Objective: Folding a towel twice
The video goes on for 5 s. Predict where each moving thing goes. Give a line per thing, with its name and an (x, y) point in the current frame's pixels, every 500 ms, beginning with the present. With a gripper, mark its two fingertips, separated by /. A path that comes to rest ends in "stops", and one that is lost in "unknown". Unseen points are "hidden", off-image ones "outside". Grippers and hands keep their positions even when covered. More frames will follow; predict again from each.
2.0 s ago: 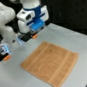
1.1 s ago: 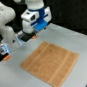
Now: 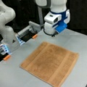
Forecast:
gripper: (54, 36)/(62, 31) (60, 39)/(68, 33) (64, 41)/(72, 37) (70, 45)/(79, 40) (75, 48)/(85, 44) (74, 51)/(84, 49) (74, 52)/(83, 51) (74, 53)/(83, 51) (74, 53)/(83, 51) (73, 54)/(83, 52) (73, 55)/(82, 52)

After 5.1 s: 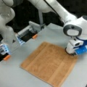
tan towel: (50, 63) (50, 63) (50, 63) (50, 63) (50, 63) (50, 63) (50, 63) (49, 63) (47, 63) (44, 61) (43, 59)
gripper: (73, 55)/(82, 53) (74, 55)/(83, 53) (75, 55)/(82, 53) (77, 55)/(79, 54) (78, 54)/(78, 54) (77, 52)/(77, 52) (73, 51)/(74, 51) (65, 55)/(66, 55) (61, 52)/(62, 52) (56, 43)/(57, 43) (51, 41)/(52, 41)

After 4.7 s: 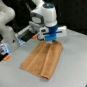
tan towel: (43, 60) (42, 59) (41, 58) (40, 56) (39, 56) stops
gripper: (53, 41)/(54, 41) (51, 41)/(51, 41) (48, 40)/(48, 40) (44, 37)/(44, 37) (41, 37)/(42, 37) (41, 36)/(41, 36) (40, 38)/(41, 38) (38, 38)/(44, 38) (34, 33)/(43, 33) (36, 33)/(46, 31) (41, 36)/(50, 33)

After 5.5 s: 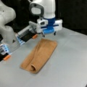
gripper: (45, 37)/(54, 35) (50, 40)/(59, 39) (52, 42)/(60, 41) (51, 43)/(59, 42) (50, 44)/(58, 42) (50, 44)/(58, 43) (51, 45)/(59, 44) (52, 45)/(58, 44) (54, 45)/(55, 44) (53, 41)/(53, 41) (47, 37)/(47, 37)

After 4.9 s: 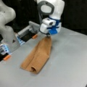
tan towel: (38, 56) (37, 57) (37, 59) (36, 61) (36, 62) (36, 63) (36, 64) (36, 64) (37, 65) (37, 66) (37, 66)
gripper: (48, 38)/(48, 38) (42, 37)/(42, 37) (36, 39)/(36, 39) (35, 42)/(35, 42) (37, 50)/(37, 50) (38, 53)/(38, 53) (37, 61)/(37, 60) (41, 64)/(41, 64) (42, 64)/(42, 64) (43, 68)/(43, 68) (43, 71)/(43, 71)

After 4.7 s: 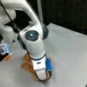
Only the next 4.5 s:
gripper: (43, 70)/(43, 70) (43, 71)/(43, 71) (43, 74)/(43, 69) (43, 76)/(43, 66) (42, 76)/(43, 65) (40, 74)/(42, 63) (37, 72)/(39, 62) (34, 68)/(37, 57) (35, 59)/(39, 49) (37, 53)/(44, 44)

